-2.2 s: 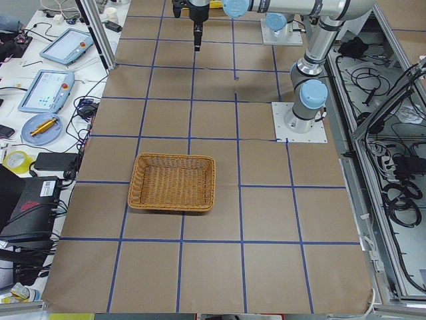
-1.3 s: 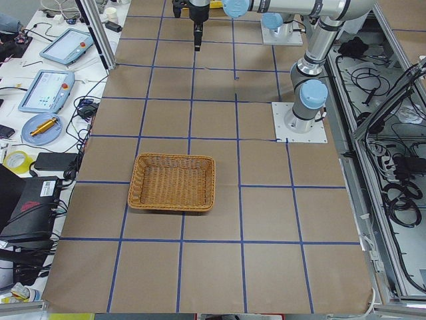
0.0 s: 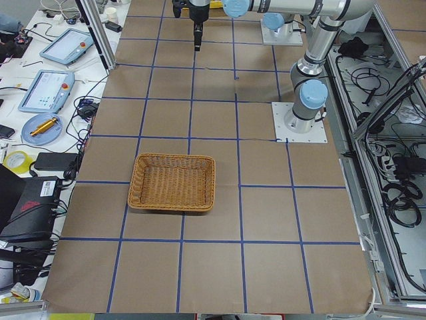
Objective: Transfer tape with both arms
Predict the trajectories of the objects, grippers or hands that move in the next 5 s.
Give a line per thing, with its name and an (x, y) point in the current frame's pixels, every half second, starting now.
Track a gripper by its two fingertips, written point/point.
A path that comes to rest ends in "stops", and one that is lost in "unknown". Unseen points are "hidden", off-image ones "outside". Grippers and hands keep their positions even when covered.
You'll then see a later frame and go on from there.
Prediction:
yellow tape roll: hidden hidden hidden (186, 51) (187, 60) (188, 65) stops
robot's left gripper: (197, 51)/(197, 37) (197, 51)/(197, 37) (197, 51)/(197, 37) (197, 51)/(197, 37) (197, 51)/(197, 37) (197, 51)/(197, 37) (197, 51)/(197, 37) (198, 52)/(198, 38) (197, 55)/(197, 41) (187, 60)/(185, 47) (181, 68)/(180, 56)
robot's right gripper: outside outside (180, 31)/(183, 29) (178, 55)/(181, 53) (178, 64)/(182, 63) (181, 65)/(184, 64) (173, 51)/(183, 47) (176, 11)/(185, 3) outside (200, 1)/outside outside

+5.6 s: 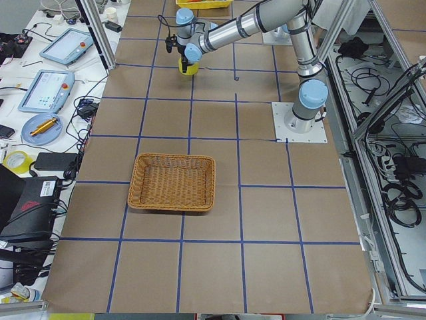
yellow tape roll: (188, 65) (186, 62) (181, 64) (169, 75) (163, 94) (167, 127) (172, 159) (174, 182) stops
robot's left gripper: (185, 73)/(185, 62) (186, 72)/(186, 68) (179, 65)/(179, 62) (163, 73)/(164, 69) (162, 121)/(163, 117) (168, 171)/(169, 166) (171, 194)/(172, 189) (166, 191)/(169, 181) (154, 136)/(160, 120) (173, 75)/(174, 61) (190, 55)/(190, 41)

